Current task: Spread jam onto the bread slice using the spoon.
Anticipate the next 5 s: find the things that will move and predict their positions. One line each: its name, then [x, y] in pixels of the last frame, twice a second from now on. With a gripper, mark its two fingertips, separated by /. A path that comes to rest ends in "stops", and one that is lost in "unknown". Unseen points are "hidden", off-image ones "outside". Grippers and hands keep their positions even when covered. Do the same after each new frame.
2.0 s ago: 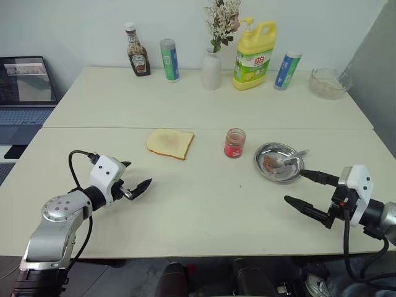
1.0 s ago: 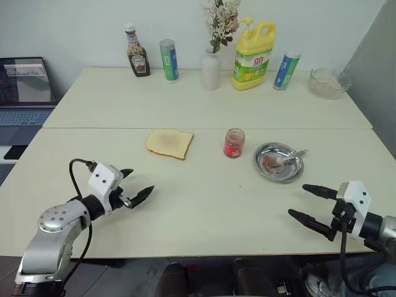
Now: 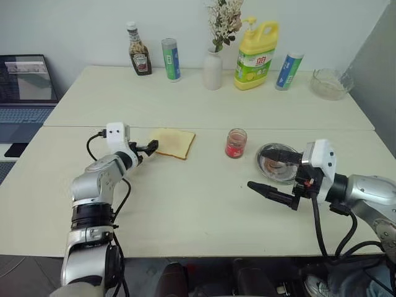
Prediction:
bread slice: [170, 144] [171, 144] [174, 151] [192, 186] [207, 197] [206, 198] [204, 199] stops
left gripper: [157, 141]/[140, 147] [158, 144]/[151, 147] [162, 155]/[159, 157] [176, 186]/[174, 186] [188, 191]/[183, 186] [184, 180]/[172, 164] [191, 174]/[176, 146] [216, 197]/[212, 160] [222, 198]/[220, 161] [225, 197]/[223, 161] [225, 196]/[223, 160]
right gripper: [247, 184]/[260, 152] [247, 183]/[261, 153] [249, 183]/[263, 154] [255, 202]/[266, 171] [261, 216]/[269, 185] [265, 206]/[277, 178] [276, 184]/[291, 163] [305, 150]/[324, 154] [303, 148]/[306, 151] [292, 141]/[296, 145] [298, 137]/[301, 141]

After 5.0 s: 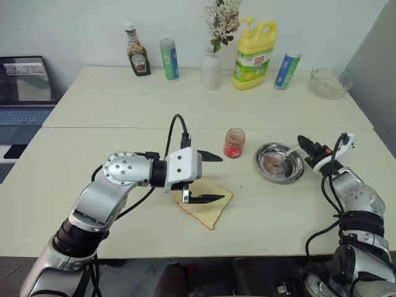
metal spoon: [289, 153] [290, 157] [265, 114] [239, 116] [240, 123] [238, 132] [236, 135] [237, 135] [237, 135] [239, 129] [241, 127]
left gripper: [225, 196]/[223, 160] [219, 181]/[210, 148] [198, 170]/[183, 147] [208, 170]/[193, 146] [205, 170]/[190, 145] [202, 171]/[187, 146] [200, 174]/[187, 148] [200, 174]/[186, 150] stops
right gripper: [298, 137]/[301, 141] [302, 138]/[304, 142] [270, 88]/[272, 92] [236, 93]/[238, 96] [231, 107]/[235, 105] [227, 123]/[230, 120] [227, 123]/[230, 121] [230, 121]/[232, 123] [235, 119]/[237, 122] [244, 109]/[246, 113] [251, 105]/[253, 108]

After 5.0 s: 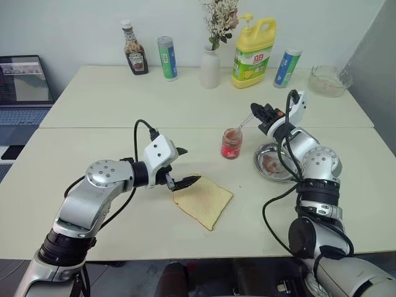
metal spoon: [241, 127] [243, 123] [246, 117] [214, 142] [187, 178] [187, 175] [198, 183] [195, 182] [192, 181] [188, 183] [196, 188]
left gripper: [201, 176]/[188, 152] [202, 177]/[189, 152] [204, 173]/[190, 148] [178, 189]/[165, 162] [166, 218]/[153, 191] [170, 215]/[155, 189] [173, 212]/[158, 186] [171, 212]/[156, 186] [169, 212]/[154, 186] [169, 217]/[156, 189] [170, 220]/[159, 191]
right gripper: [251, 105]/[253, 108] [254, 103]/[256, 106] [260, 96]/[261, 100] [218, 109]/[220, 112] [177, 155]/[179, 153] [174, 158]/[176, 154] [183, 171]/[184, 166] [186, 163]/[188, 161] [190, 155]/[192, 156] [189, 156]/[191, 158] [201, 164]/[202, 167]

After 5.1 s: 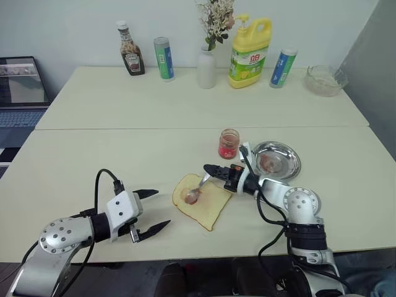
metal spoon: [198, 189] [200, 179] [205, 192] [213, 175] [207, 192] [214, 191] [208, 182] [215, 189] [208, 187] [209, 197] [237, 180]
left gripper: [171, 220]/[159, 191] [168, 226]/[155, 197] [167, 224]/[154, 196] [170, 223]/[157, 194] [171, 225]/[158, 195] [170, 227]/[159, 198] [170, 228]/[158, 199] [172, 227]/[160, 197] [171, 230]/[160, 200] [171, 231]/[159, 201] [186, 217]/[175, 185]
right gripper: [204, 166]/[205, 169] [205, 156]/[207, 158] [211, 168]/[212, 171] [221, 152]/[222, 155] [213, 170]/[214, 172] [220, 167]/[221, 170] [214, 159]/[215, 162] [222, 166]/[223, 168] [213, 163]/[214, 165] [213, 171]/[215, 174] [245, 156]/[247, 159]

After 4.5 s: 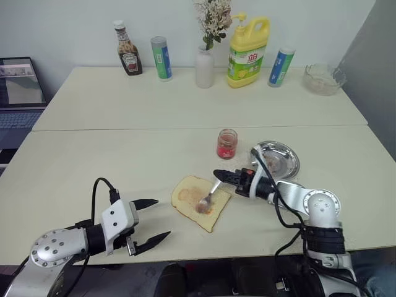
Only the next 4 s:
metal spoon: [209, 197] [237, 180] [265, 163] [288, 149] [292, 151] [292, 154] [293, 158] [290, 160] [289, 161]
left gripper: [171, 231]/[159, 201] [186, 217]/[175, 185] [201, 203]/[191, 169] [216, 190]/[208, 155] [230, 183]/[222, 149] [231, 180]/[221, 148] [229, 179]/[220, 147] [223, 178]/[213, 146] [178, 173]/[163, 149]
right gripper: [213, 171]/[215, 174] [245, 156]/[247, 159] [277, 141]/[278, 144] [303, 130]/[305, 134] [306, 135]/[308, 139] [303, 140]/[305, 143] [295, 147]/[301, 149] [293, 148]/[316, 144] [290, 150]/[314, 134]

